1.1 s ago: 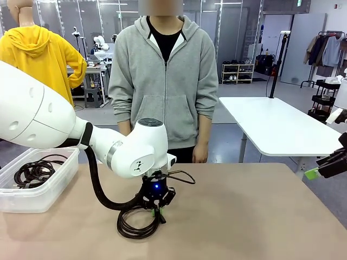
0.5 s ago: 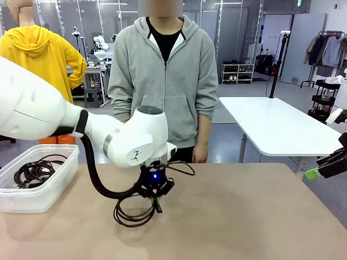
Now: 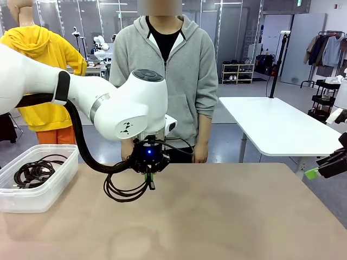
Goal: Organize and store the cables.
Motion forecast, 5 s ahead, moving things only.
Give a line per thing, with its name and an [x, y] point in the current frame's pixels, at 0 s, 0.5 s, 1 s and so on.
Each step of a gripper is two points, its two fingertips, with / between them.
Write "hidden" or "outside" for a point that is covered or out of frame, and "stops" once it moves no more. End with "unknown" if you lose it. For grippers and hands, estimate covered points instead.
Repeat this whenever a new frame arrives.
coiled black cable: [127, 183] [125, 181] [115, 168] [49, 153] [21, 156] [22, 167] [26, 170] [26, 171] [28, 174] [30, 177] [30, 177]
robot's left gripper: [151, 177]/[147, 177] [151, 177]/[147, 177] [140, 161]/[136, 161] [71, 140]/[67, 140] [37, 146]/[34, 147] [46, 157]/[43, 158] [48, 159]/[45, 160] [47, 159]/[43, 160] [56, 161]/[34, 165] [56, 157]/[34, 162] [57, 156]/[32, 161]

